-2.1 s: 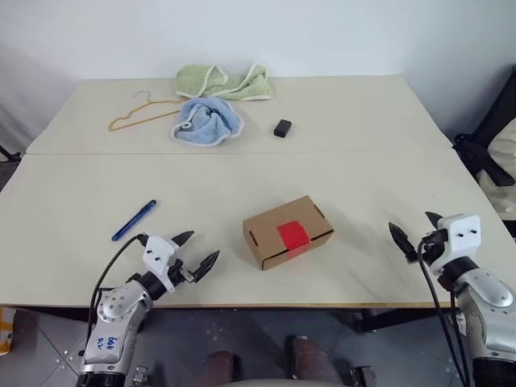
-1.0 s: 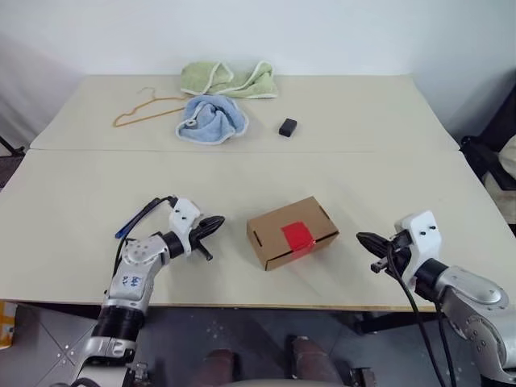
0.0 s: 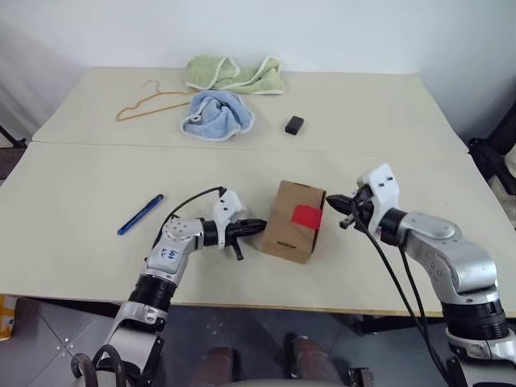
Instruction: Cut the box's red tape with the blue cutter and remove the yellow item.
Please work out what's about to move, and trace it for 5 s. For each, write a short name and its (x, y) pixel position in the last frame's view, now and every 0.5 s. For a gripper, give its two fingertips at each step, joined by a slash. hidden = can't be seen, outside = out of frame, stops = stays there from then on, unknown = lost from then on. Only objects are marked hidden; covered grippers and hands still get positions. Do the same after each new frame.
cardboard box with red tape: (293, 222) (302, 221) (302, 220) (299, 218) (297, 215) (301, 215) (305, 216) (310, 218) (318, 222) (328, 224) (325, 226)
blue cutter: (140, 214) (143, 213) (142, 213) (142, 213) (144, 212) (146, 211) stops
left gripper: (266, 222)/(267, 224) (269, 223)/(270, 225) (266, 224)/(267, 226) (278, 235)/(279, 237) (283, 235)/(284, 238) (276, 221)/(277, 224) (269, 207)/(270, 210) (269, 204)/(270, 207) (276, 207)/(277, 210) (285, 211)/(285, 214) (279, 208)/(280, 211)
right gripper: (326, 199)/(327, 197) (324, 193)/(326, 191) (337, 202)/(339, 199) (321, 206)/(322, 203) (319, 199)/(320, 197) (327, 214)/(329, 212) (335, 229)/(338, 227) (342, 238)/(344, 236) (349, 245)/(352, 242) (361, 246)/(364, 244) (366, 248)/(369, 244)

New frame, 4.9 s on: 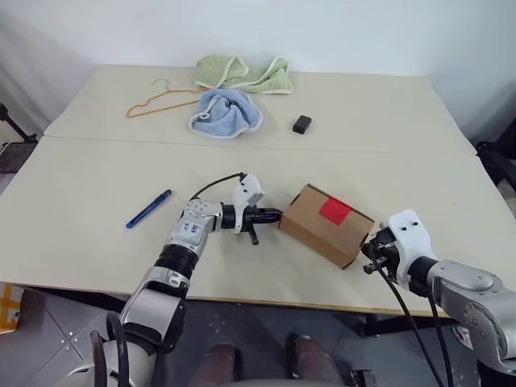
cardboard box with red tape: (326, 226) (323, 225) (318, 224) (319, 224) (319, 224) (315, 223) (313, 223) (313, 223) (321, 225) (325, 227) (327, 228)
blue cutter: (149, 209) (149, 209) (144, 210) (145, 210) (145, 210) (141, 212) (138, 215) (141, 219) (181, 241) (204, 255) (210, 261)
left gripper: (283, 212)/(284, 214) (263, 193)/(267, 198) (188, 154)/(210, 174) (156, 173)/(177, 190) (140, 196)/(156, 211) (130, 209)/(142, 222) (131, 223)/(133, 227) (131, 227)/(134, 231) (169, 244)/(170, 248) (192, 253)/(192, 258) (198, 258)/(197, 263)
right gripper: (360, 249)/(363, 246) (386, 241)/(396, 237) (375, 196)/(402, 170) (355, 201)/(378, 173) (344, 207)/(365, 178) (340, 209)/(361, 180) (340, 207)/(361, 178) (341, 206)/(363, 178) (307, 215)/(323, 192) (258, 246)/(261, 230) (236, 257)/(233, 243)

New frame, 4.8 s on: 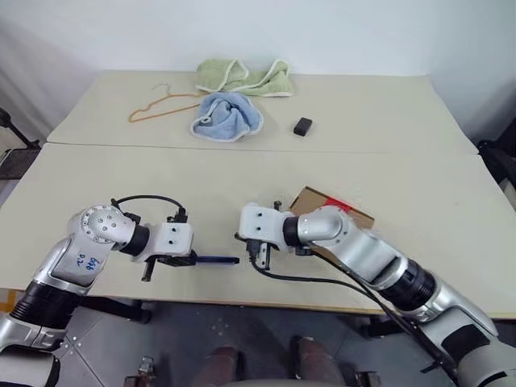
blue cutter: (208, 260) (213, 263) (213, 264) (213, 265) (232, 226) (252, 188) (267, 165) (273, 165) (293, 152) (338, 147) (360, 165)
left gripper: (198, 257)/(197, 261) (199, 260)/(198, 264) (199, 261)/(198, 265) (198, 263)/(198, 267) (217, 225)/(216, 230) (235, 188)/(235, 193) (250, 166)/(252, 172) (258, 165)/(259, 173) (230, 156)/(241, 175) (248, 165)/(261, 188) (299, 202)/(302, 211)
right gripper: (237, 250)/(235, 235) (234, 268)/(231, 255) (236, 271)/(233, 255) (221, 273)/(218, 257) (236, 235)/(241, 220) (252, 196)/(263, 183) (260, 172)/(274, 161) (262, 168)/(272, 161) (290, 154)/(294, 149) (339, 148)/(343, 144) (361, 167)/(365, 163)

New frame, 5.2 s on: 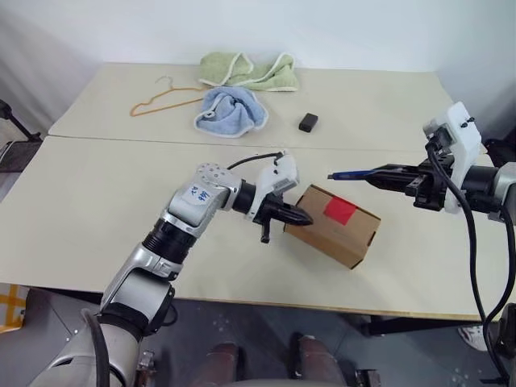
cardboard box with red tape: (332, 227) (334, 227) (334, 227) (334, 227) (336, 230) (339, 235) (340, 237) (340, 238) (343, 239) (345, 242) (348, 244)
blue cutter: (363, 174) (352, 189) (356, 191) (363, 193) (370, 198) (377, 202) (379, 206) (378, 206) (381, 208) (388, 215) (394, 222)
left gripper: (312, 219)/(313, 222) (309, 223)/(310, 225) (308, 222)/(309, 225) (307, 222)/(308, 224) (309, 220)/(309, 222) (309, 219)/(310, 221) (310, 218)/(311, 220) (313, 218)/(312, 221) (321, 215)/(320, 218) (325, 216)/(324, 219) (328, 217)/(327, 220)
right gripper: (364, 177)/(368, 173) (352, 192)/(357, 186) (355, 194)/(361, 188) (362, 196)/(368, 191) (370, 201)/(376, 195) (376, 205)/(382, 199) (379, 210)/(385, 203) (377, 210)/(383, 204) (378, 212)/(385, 206) (387, 223)/(396, 214) (396, 234)/(407, 223)

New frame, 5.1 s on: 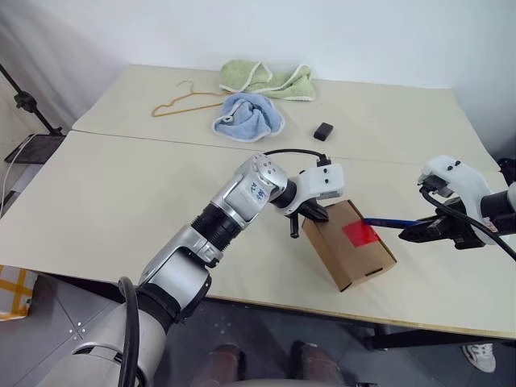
blue cutter: (395, 223) (396, 224) (399, 228) (399, 233) (395, 229) (401, 234) (413, 242) (425, 243) (440, 219) (410, 247) (407, 245)
left gripper: (329, 218)/(328, 220) (329, 219)/(328, 221) (329, 220)/(329, 222) (329, 219)/(328, 222) (327, 219)/(327, 221) (331, 221)/(331, 223) (333, 222)/(332, 224) (334, 222)/(333, 224) (335, 222)/(335, 224) (331, 220)/(330, 223) (289, 206)/(289, 208)
right gripper: (398, 236)/(410, 225) (398, 235)/(410, 225) (401, 240)/(413, 229) (401, 246)/(412, 234) (396, 242)/(408, 230) (404, 248)/(416, 236) (418, 257)/(431, 244) (433, 258)/(446, 246) (440, 235)/(450, 231) (415, 264)/(445, 256) (415, 232)/(437, 220)

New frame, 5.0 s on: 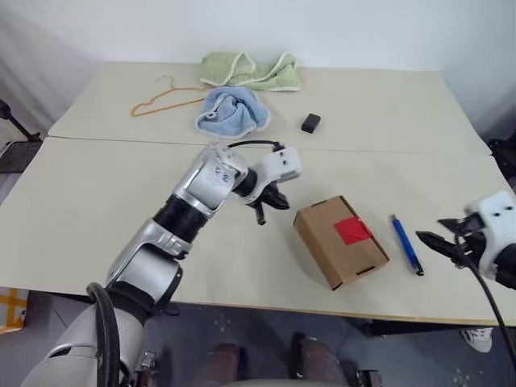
left gripper: (289, 206)/(289, 208) (302, 237)/(301, 239) (307, 227)/(306, 229) (298, 215)/(297, 218) (302, 213)/(301, 216) (318, 217)/(318, 220) (320, 225)/(319, 228) (321, 231)/(320, 233) (321, 233)/(320, 235) (320, 232)/(319, 235) (313, 232)/(312, 235)
right gripper: (415, 232)/(437, 220) (384, 235)/(390, 230) (365, 241)/(368, 237) (366, 237)/(368, 234) (366, 228)/(378, 222) (356, 221)/(385, 207) (359, 237)/(387, 223) (370, 252)/(400, 237) (378, 271)/(406, 253) (373, 249)/(401, 233) (367, 256)/(372, 252)

